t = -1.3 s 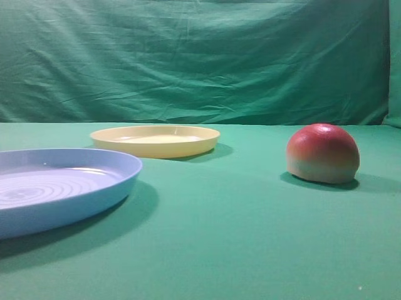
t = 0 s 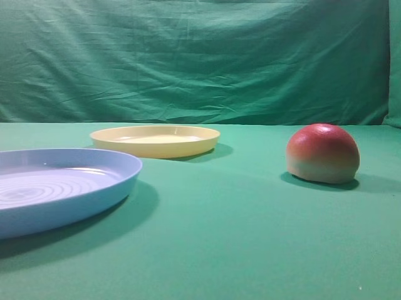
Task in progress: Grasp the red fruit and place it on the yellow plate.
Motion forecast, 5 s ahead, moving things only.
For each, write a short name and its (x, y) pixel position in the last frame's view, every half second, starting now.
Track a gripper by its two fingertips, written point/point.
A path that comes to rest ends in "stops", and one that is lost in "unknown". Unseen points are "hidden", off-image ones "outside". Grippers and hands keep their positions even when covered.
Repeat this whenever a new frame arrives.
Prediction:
red fruit: (323, 154) (323, 154) (323, 154) (323, 154) (323, 154) (323, 154) (325, 153) (285, 97) (213, 108) (170, 121) (167, 127)
black robot gripper: outside outside outside outside outside (328, 107)/(374, 100) (300, 155)/(351, 144) (267, 107)/(305, 100) (193, 117)/(229, 110) (151, 87)/(188, 83) (152, 35)/(192, 34)

